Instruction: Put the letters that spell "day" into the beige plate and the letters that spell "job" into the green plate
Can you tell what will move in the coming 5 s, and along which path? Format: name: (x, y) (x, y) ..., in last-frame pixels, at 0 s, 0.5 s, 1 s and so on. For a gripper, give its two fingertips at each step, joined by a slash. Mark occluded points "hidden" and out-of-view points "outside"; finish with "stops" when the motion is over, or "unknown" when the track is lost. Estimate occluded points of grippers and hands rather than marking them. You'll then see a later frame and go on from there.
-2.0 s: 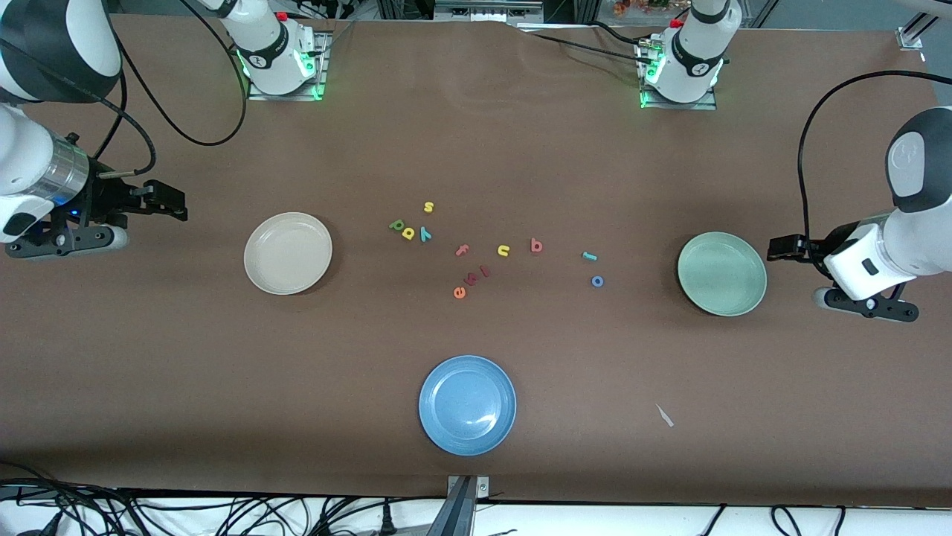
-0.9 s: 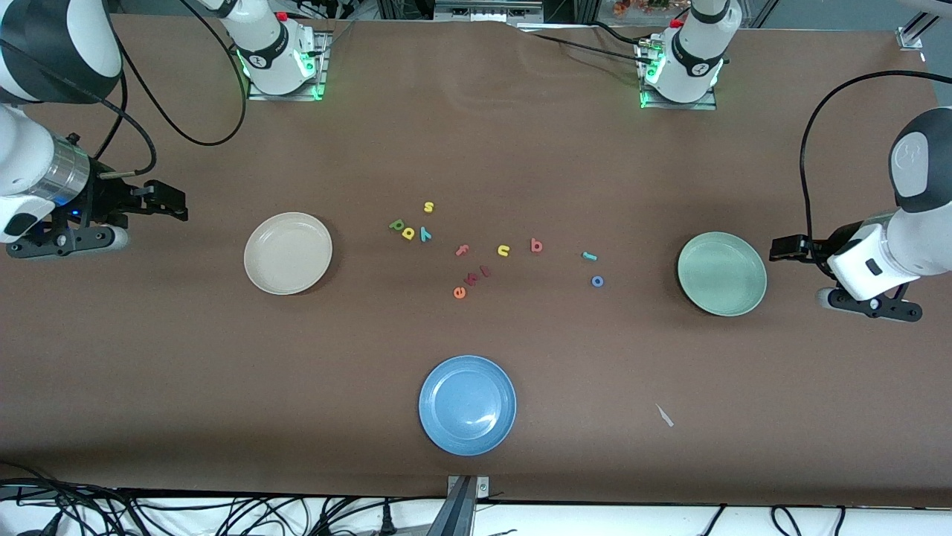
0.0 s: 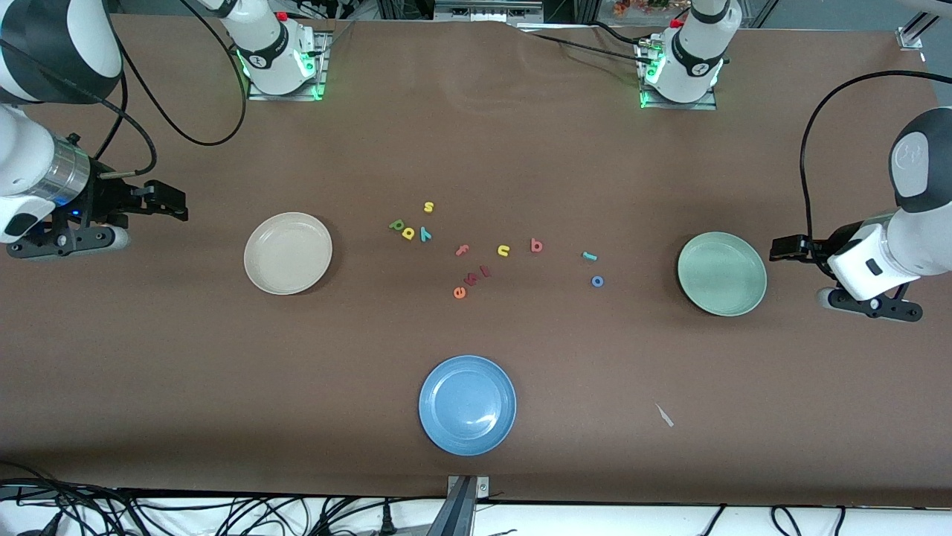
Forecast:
robot's left gripper: (774, 254)/(826, 262) (774, 254)/(826, 262) (774, 254)/(826, 262) (773, 254)/(825, 263) (771, 254)/(823, 263) (755, 256)/(805, 265) (680, 266)/(727, 266) (602, 279)/(641, 264) (576, 272)/(602, 248) (581, 263)/(596, 246) (582, 257)/(590, 248)
robot's right gripper: (130, 223)/(184, 215) (130, 223)/(184, 215) (131, 223)/(185, 215) (167, 224)/(221, 220) (257, 231)/(307, 231) (328, 241)/(373, 243) (353, 231)/(394, 236) (366, 222)/(404, 227) (374, 215)/(412, 217) (372, 220)/(410, 218) (378, 229)/(414, 223)

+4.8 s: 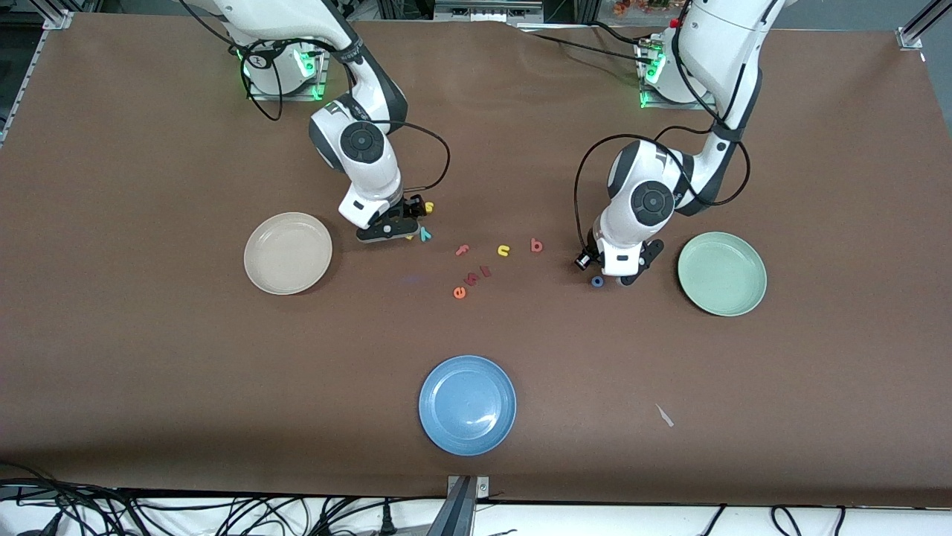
robot's left gripper: (580, 260)/(592, 246) (583, 247)/(586, 245) (663, 241)/(666, 240) (733, 261)/(736, 261) (726, 266)/(738, 265) (687, 273)/(726, 266) (598, 282)/(633, 266) (600, 287)/(633, 270) (597, 287)/(631, 271) stops
robot's right gripper: (376, 227)/(413, 221) (377, 228)/(413, 221) (377, 227)/(412, 221) (382, 228)/(407, 223) (386, 228)/(404, 224) (384, 229)/(399, 227) (350, 235)/(367, 231) (281, 242)/(298, 236) (262, 242)/(284, 235) (294, 240)/(333, 230) (361, 237)/(398, 234)

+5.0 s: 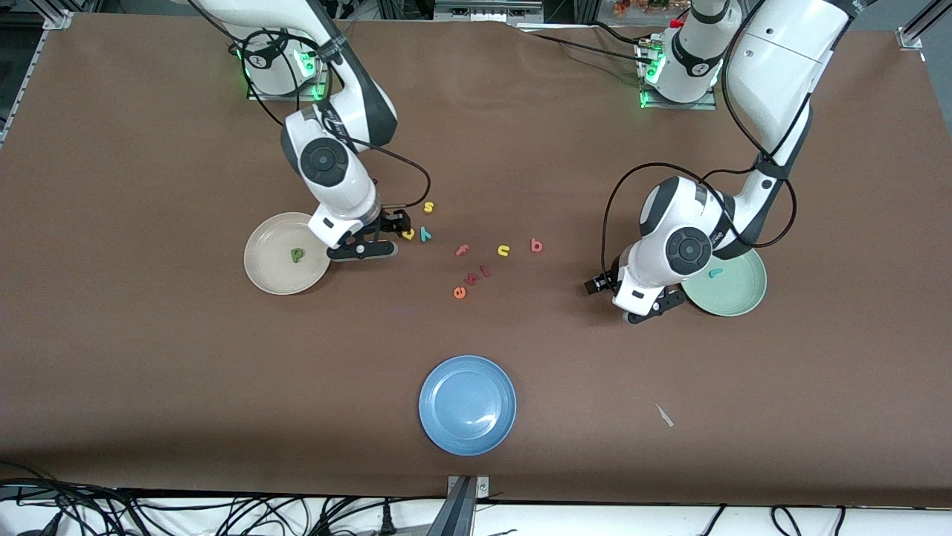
yellow letter a: (408, 234) (408, 234) (408, 234) hidden hidden hidden hidden hidden (311, 242) (307, 252) (304, 263)
robot's right gripper: (360, 237)/(398, 234) (375, 232)/(410, 233) (385, 231)/(419, 233) (383, 231)/(417, 233) (388, 233)/(412, 235) (393, 234)/(410, 235) (397, 234)/(408, 235) (373, 234)/(386, 234) (299, 240)/(313, 238) (277, 243)/(305, 237) (308, 236)/(341, 233)

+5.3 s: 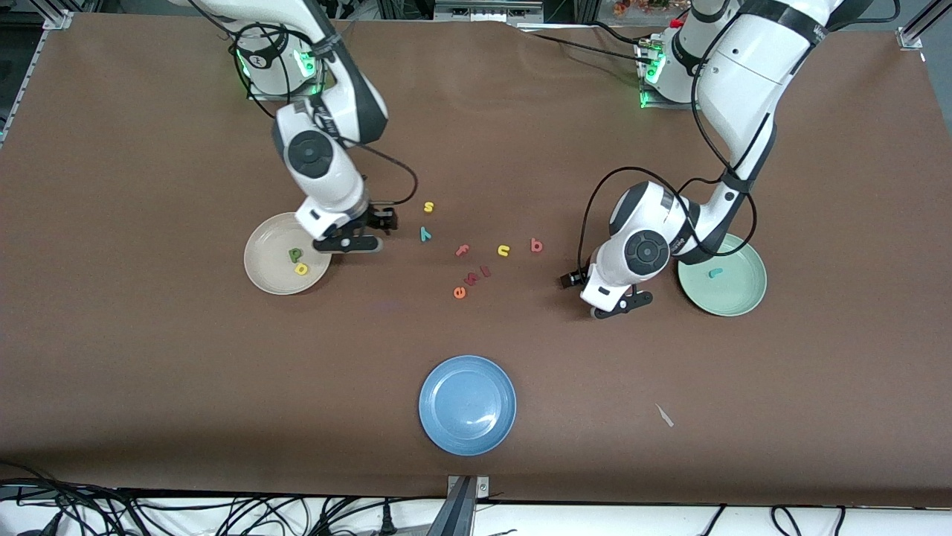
robot's left gripper: (571, 279)/(605, 267) (586, 282)/(606, 274) (591, 280)/(603, 276) (661, 272)/(675, 269) (744, 261)/(758, 260) (741, 270)/(765, 268) (677, 275)/(720, 267) (571, 266)/(609, 250) (533, 261)/(566, 242) (529, 258)/(561, 238) (521, 249)/(550, 231)
robot's right gripper: (353, 232)/(386, 232) (397, 227)/(428, 229) (407, 225)/(437, 227) (409, 227)/(439, 228) (413, 233)/(436, 233) (414, 236)/(434, 235) (416, 239)/(426, 238) (362, 244)/(373, 243) (279, 247)/(290, 244) (281, 242)/(292, 240) (290, 239)/(303, 237)

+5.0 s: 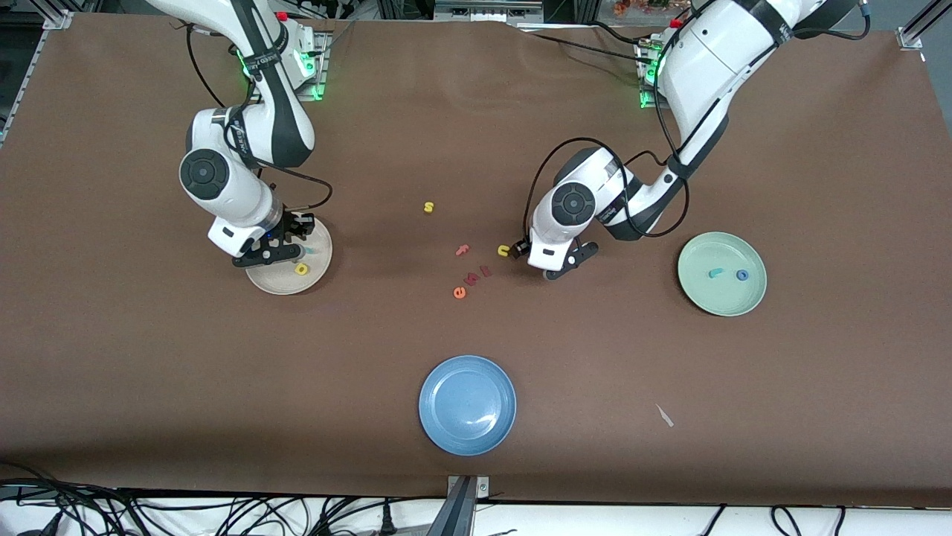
robot's left gripper: (521, 249)/(550, 231) (525, 252)/(547, 238) (527, 252)/(545, 240) (531, 251)/(541, 244) (551, 260)/(561, 254) (645, 275)/(657, 270) (736, 272)/(749, 271) (692, 259)/(705, 259) (690, 271)/(730, 269) (714, 287)/(762, 289) (746, 292)/(799, 297)
robot's right gripper: (290, 239)/(302, 237) (278, 239)/(308, 234) (240, 244)/(276, 238) (174, 231)/(227, 224) (167, 234)/(222, 225) (116, 205)/(174, 195) (103, 182)/(162, 173) (97, 184)/(156, 176) (88, 182)/(148, 174) (81, 181)/(142, 174) (71, 180)/(134, 174)

